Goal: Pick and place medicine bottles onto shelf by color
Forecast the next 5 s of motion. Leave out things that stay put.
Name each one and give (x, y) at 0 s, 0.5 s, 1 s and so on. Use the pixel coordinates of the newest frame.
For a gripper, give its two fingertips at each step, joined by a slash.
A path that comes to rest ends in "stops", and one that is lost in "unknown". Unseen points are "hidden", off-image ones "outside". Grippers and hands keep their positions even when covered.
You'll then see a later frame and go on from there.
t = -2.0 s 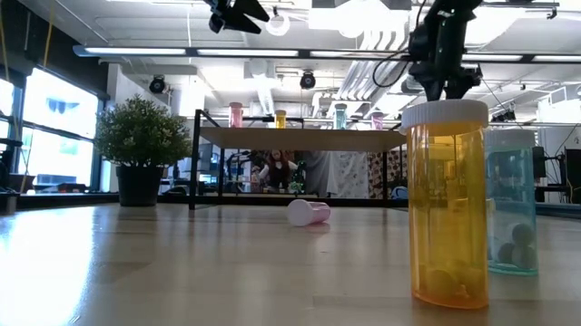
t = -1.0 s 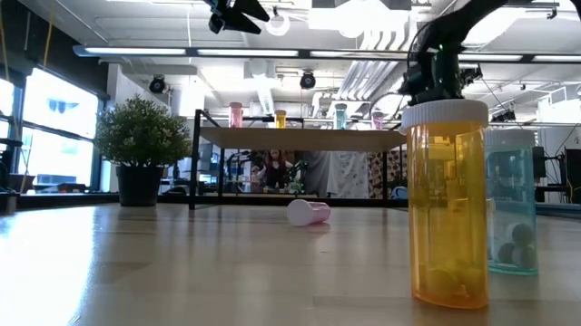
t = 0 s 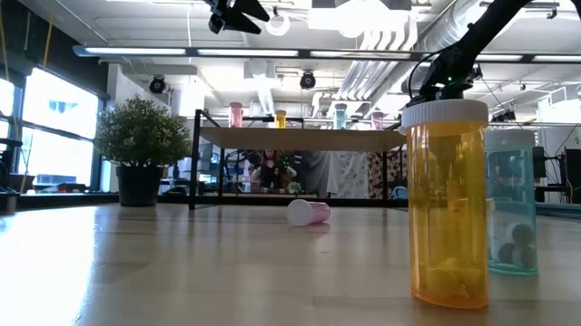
robot's left gripper: (260, 31)/(268, 20) (260, 31)/(268, 20) (260, 31)/(268, 20) (260, 31)/(268, 20) (260, 30)/(268, 20) (260, 30)/(268, 20) (261, 29)/(269, 18) (272, 17)/(277, 2) (304, 12)/outside (354, 11)/outside outside
robot's right gripper: (446, 183)/(459, 184) (448, 187)/(460, 187) (450, 187)/(459, 187) (454, 187)/(461, 187) (450, 167)/(457, 168) (436, 134)/(444, 135) (424, 93)/(431, 95) (398, 52)/(405, 56) (383, 22)/(387, 30) outside outside

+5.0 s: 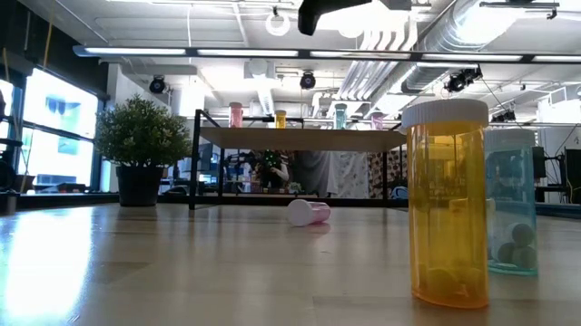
red medicine bottle: hidden hidden hidden hidden hidden hidden hidden (241, 37) (224, 72) (238, 71) (253, 54)
robot's left gripper: outside outside outside outside outside outside outside (240, 39)/(249, 35) (222, 88)/(232, 86) (240, 74)/(249, 72) (255, 59)/(263, 55)
robot's right gripper: outside outside outside outside outside outside outside outside outside outside outside/(291, 21)

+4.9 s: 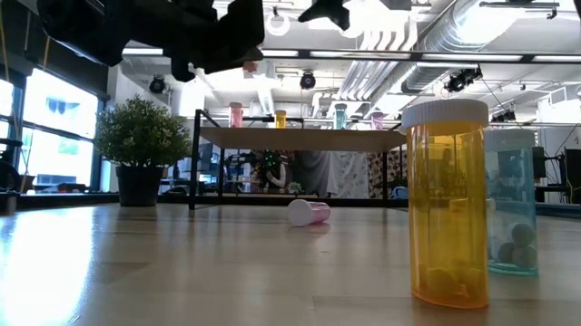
red medicine bottle: (251, 55) (259, 51) (260, 47) (261, 46) (260, 48) (238, 64) (230, 80) (228, 92) (230, 99) (233, 105) (232, 108)
robot's left gripper: (253, 59)/(262, 56) (260, 55)/(268, 51) (262, 51)/(270, 46) (262, 52)/(270, 48) (262, 53)/(269, 49) (241, 66)/(249, 63) (228, 80)/(237, 77) (228, 96)/(236, 94) (230, 103)/(238, 101) (234, 113)/(242, 112) (231, 114)/(240, 113)
robot's right gripper: outside/(299, 19) (270, 13)/(278, 36) (263, 13)/(271, 38) (259, 5)/(267, 32) (258, 0)/(265, 28) outside/(282, 14) outside outside outside stops

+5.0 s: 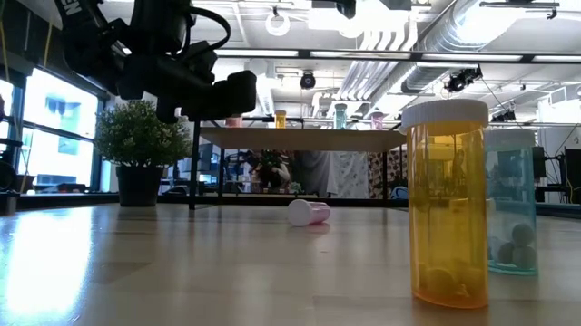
robot's left gripper: (231, 114)/(240, 113) (231, 116)/(239, 114) (227, 119)/(239, 118) (226, 120)/(243, 118) (226, 113)/(243, 110) (229, 99)/(246, 97) (221, 70)/(239, 67) (206, 1)/outside outside outside outside
robot's right gripper: outside outside outside outside outside outside outside outside/(317, 9) outside outside outside

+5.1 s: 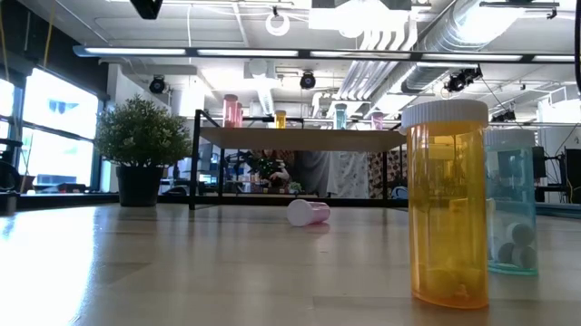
amber medicine bottle: (447, 203) (447, 203) (447, 203) (447, 203) (447, 203) (412, 162) (342, 93) (245, 43) (246, 81) (271, 88) (281, 96)
robot's left gripper: outside outside outside outside outside outside outside outside outside (191, 35)/(187, 17) (194, 44)/(192, 27)
robot's right gripper: outside outside outside/(399, 16) (456, 53)/(413, 108) (479, 160)/(428, 178) (460, 166)/(438, 175) (344, 56)/(341, 81) (240, 23)/(251, 41) (247, 71)/(253, 80) (271, 85)/(273, 89) (280, 89)/(282, 91)

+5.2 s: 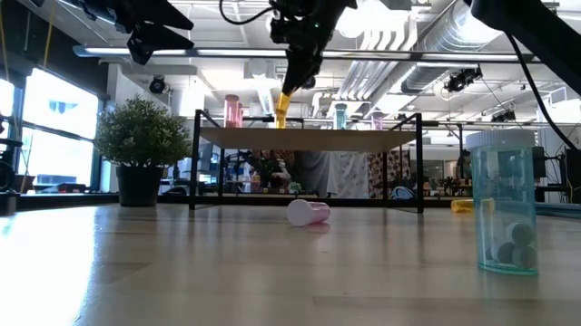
amber medicine bottle: (284, 99) (283, 104) (283, 110) (283, 113) stops
robot's left gripper: (194, 45)/(193, 28) (194, 46)/(194, 30) (194, 46)/(194, 30) (194, 46)/(194, 30) (194, 46)/(194, 30) (194, 46)/(194, 30) (194, 46)/(194, 30) (194, 46)/(194, 30) (194, 46)/(194, 30) (191, 53)/(191, 37) (187, 53)/(183, 38)
robot's right gripper: (284, 93)/(286, 95) (282, 96)/(283, 98) (283, 104)/(285, 106) (284, 108)/(285, 110) (286, 110)/(287, 111) (285, 111)/(286, 112) (283, 110)/(284, 112) (284, 111)/(285, 112) (287, 105)/(289, 106) (294, 87)/(300, 92) (293, 44)/(305, 55)

